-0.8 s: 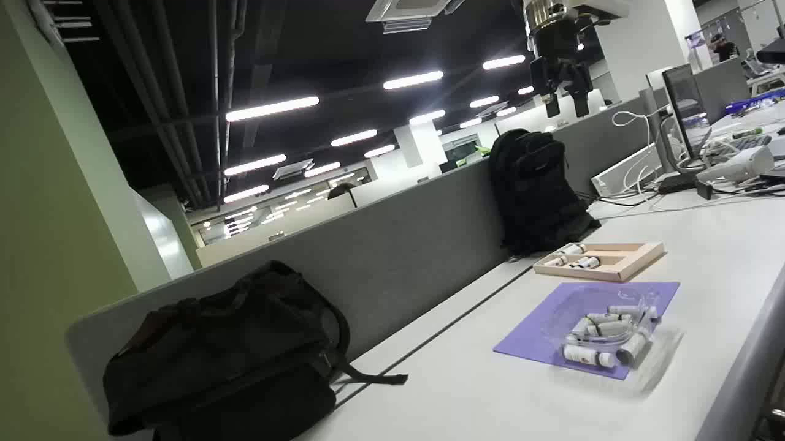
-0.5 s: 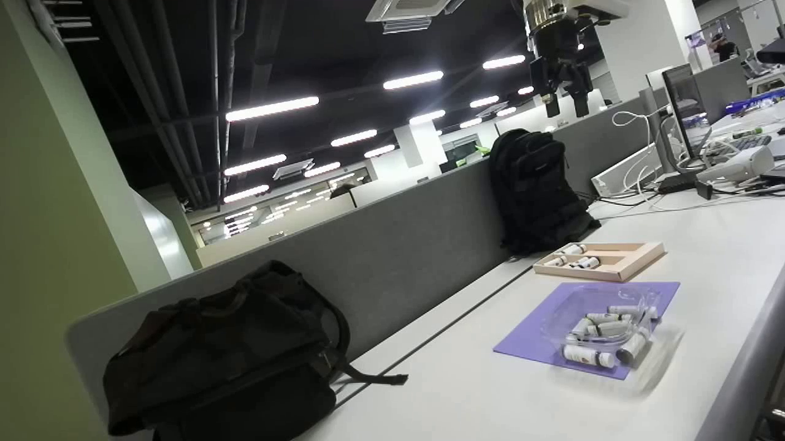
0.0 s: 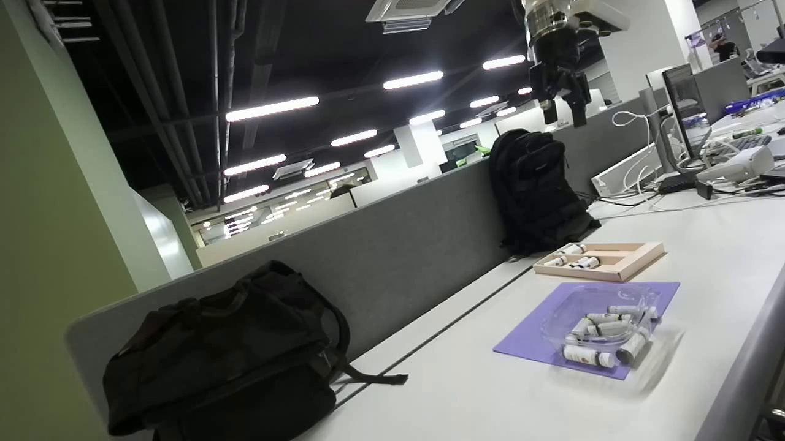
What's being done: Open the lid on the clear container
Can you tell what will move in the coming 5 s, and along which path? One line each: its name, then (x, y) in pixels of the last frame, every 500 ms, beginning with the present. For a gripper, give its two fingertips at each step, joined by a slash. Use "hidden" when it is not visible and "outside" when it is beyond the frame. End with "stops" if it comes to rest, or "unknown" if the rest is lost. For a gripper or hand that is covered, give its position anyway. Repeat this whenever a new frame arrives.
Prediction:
gripper: (578, 126)/(553, 123) (585, 202)/(563, 186) (637, 257)/(611, 246) (642, 262)/(614, 253) (662, 263)/(629, 255) (662, 271)/(628, 264) (654, 279)/(619, 272) (651, 285)/(617, 278) (643, 287)/(609, 276) (624, 279)/(592, 258) (611, 277)/(586, 253)

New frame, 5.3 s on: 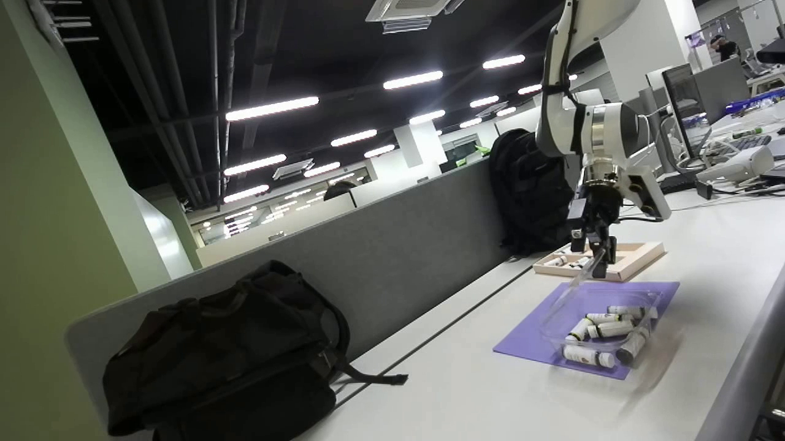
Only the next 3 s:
clear plastic container with hinged lid: (595, 318) (590, 317) (591, 318) (580, 328) (567, 336) stops
small white bottle: (632, 312) (632, 312) (632, 312) (635, 306) (638, 300) (640, 295) (640, 293)
gripper: (600, 277)/(580, 253) (572, 272)/(560, 251) (554, 271)/(546, 257) (539, 264)/(532, 248) (530, 244)/(525, 218) (537, 239)/(522, 224) (567, 218)/(545, 214)

